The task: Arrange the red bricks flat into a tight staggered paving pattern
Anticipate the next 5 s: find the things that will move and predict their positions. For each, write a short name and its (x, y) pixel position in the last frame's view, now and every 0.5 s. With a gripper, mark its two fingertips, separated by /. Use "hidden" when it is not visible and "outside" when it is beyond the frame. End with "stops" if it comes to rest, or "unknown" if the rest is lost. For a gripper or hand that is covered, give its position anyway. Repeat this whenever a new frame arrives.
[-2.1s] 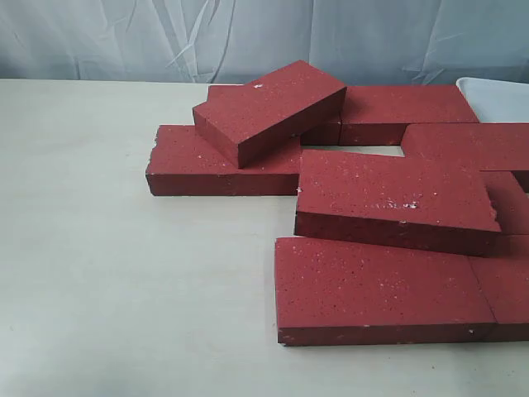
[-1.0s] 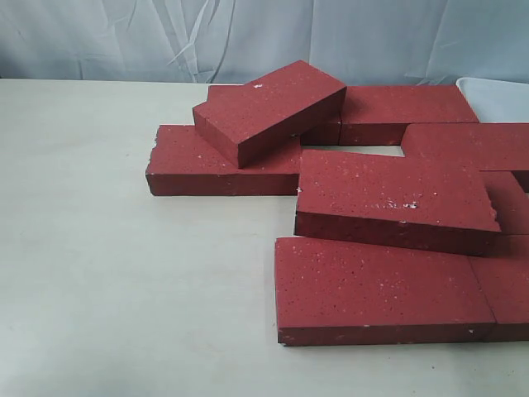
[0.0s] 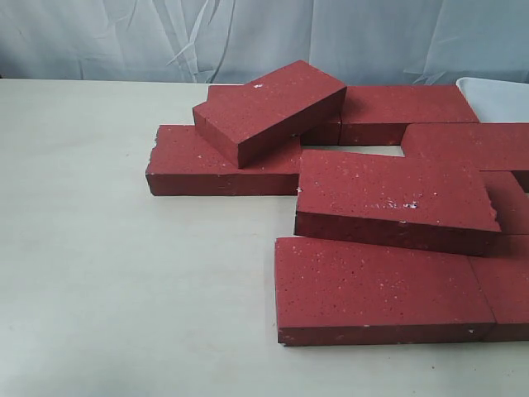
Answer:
red brick with white speckles: (395, 201) (395, 201) (395, 201) (395, 201) (395, 201) (395, 201) (395, 201) (346, 208) (207, 232) (198, 234) (198, 234)
robot's right gripper: outside outside outside outside (516, 117)/(516, 117) (524, 151)/(524, 151) (517, 176)/(517, 176) (435, 187)/(435, 187) (314, 223)/(314, 223) (287, 227)/(287, 227) (337, 156)/(337, 156)

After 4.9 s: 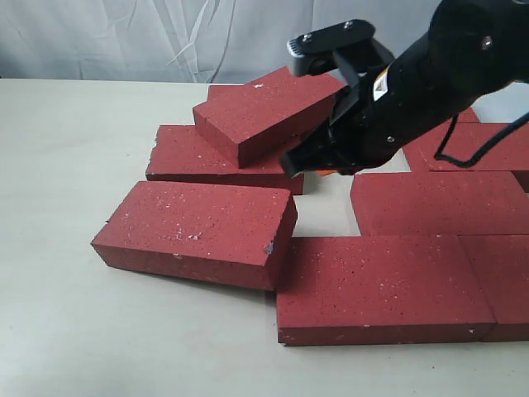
robot's left gripper: outside outside outside outside outside outside outside outside outside (5, 124)/(6, 124) (79, 146)/(79, 146)
robot's right gripper: (318, 170)/(318, 170) (383, 130)/(383, 130) (375, 126)/(375, 126) (375, 125)/(375, 125) (375, 125)/(375, 125) (375, 125)/(375, 125) (371, 121)/(371, 121) (371, 120)/(371, 120) (371, 116)/(371, 116) (347, 111)/(347, 111) (326, 119)/(326, 119)

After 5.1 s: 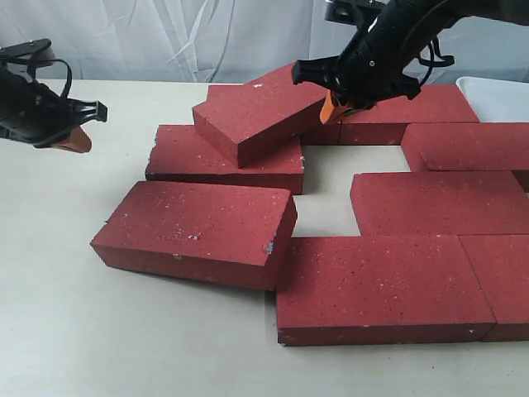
red brick with chipped edge: (225, 160) (225, 160) (234, 160) (258, 159) (283, 159) (298, 159) stops
robot's left gripper: (90, 148)/(90, 148) (106, 152)/(106, 152) (152, 171)/(152, 171) (190, 170)/(190, 170) (210, 164)/(210, 164) (223, 163)/(224, 163) (202, 150)/(202, 150) (238, 116)/(239, 116) (271, 129)/(272, 129) (285, 144)/(285, 144) (258, 123)/(259, 123)
robot's right gripper: (323, 120)/(323, 120) (322, 134)/(322, 134) (321, 135)/(321, 135) (320, 127)/(320, 127) (321, 132)/(321, 132) (321, 130)/(321, 130) (322, 132)/(322, 132) (352, 142)/(352, 142) (372, 144)/(372, 144) (366, 148)/(366, 148) (366, 147)/(366, 147)

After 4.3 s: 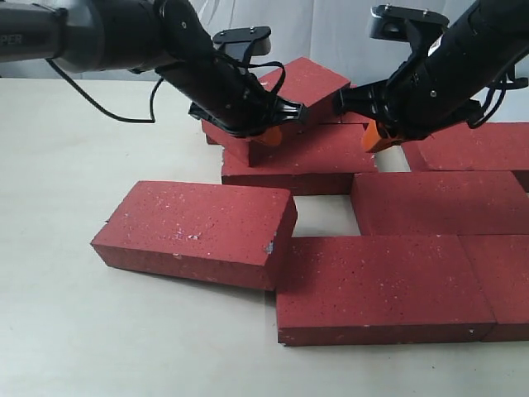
red brick with chipped edge: (298, 159) (298, 159) (298, 159) (298, 159) (298, 159) (298, 159) (298, 159) (298, 159) (315, 158) (331, 157) (344, 158)
red brick with one white spot: (274, 109) (273, 104) (271, 98) (269, 95) (269, 94) (269, 88) stops
robot's left gripper: (279, 141)/(280, 141) (275, 146)/(275, 146) (249, 103)/(249, 103) (248, 117)/(248, 117) (233, 121)/(233, 121) (225, 103)/(226, 103) (225, 85)/(226, 86) (213, 138)/(213, 138) (231, 167)/(231, 167) (258, 158)/(258, 158) (269, 165)/(270, 165)

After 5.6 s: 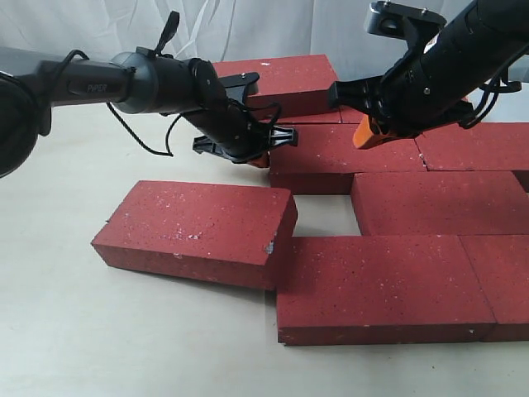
red brick with white speckles: (198, 234) (198, 234) (198, 234) (198, 234) (198, 234) (187, 235) (157, 237) (149, 234) stops
robot's left gripper: (270, 165)/(270, 165) (243, 144)/(243, 144) (167, 121)/(167, 121) (72, 135)/(73, 135) (72, 196)/(72, 196) (71, 190)/(71, 190) (71, 189)/(71, 189) (60, 177)/(60, 177) (31, 173)/(31, 173) stops
robot's right gripper: (358, 143)/(358, 143) (357, 143)/(357, 143) (357, 147)/(357, 147) (322, 172)/(322, 172) (335, 195)/(335, 195) (308, 228)/(308, 228) (251, 239)/(251, 239) (222, 249)/(222, 249) (191, 305)/(191, 305) (175, 305)/(175, 305) (192, 312)/(192, 312)

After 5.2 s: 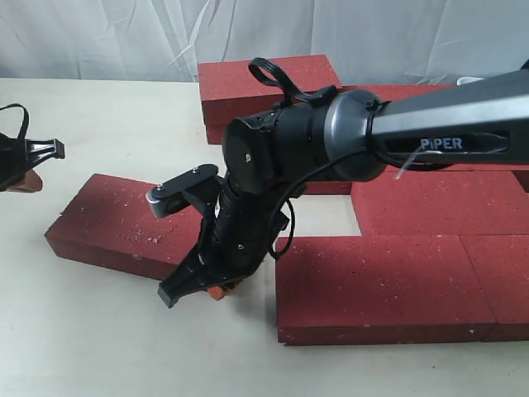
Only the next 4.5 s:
red brick with white speckles: (150, 233) (152, 228) (154, 226) (154, 226) (162, 226) (169, 226) (179, 224) (186, 222) stops
robot's left gripper: (40, 185)/(40, 185) (49, 205)/(50, 205) (54, 208)/(54, 208) (56, 211)/(57, 210) (90, 228)/(90, 228) (95, 228)/(95, 228) (105, 227)/(106, 227) (105, 225)/(106, 225) (104, 216)/(104, 216) (106, 214)/(106, 214)
robot's right gripper: (210, 299)/(210, 299) (223, 289)/(223, 289) (236, 277)/(236, 277) (240, 251)/(240, 251) (240, 249)/(240, 249) (230, 283)/(230, 283) (237, 274)/(237, 274) (246, 261)/(246, 261) (245, 255)/(245, 255) (242, 253)/(242, 253)

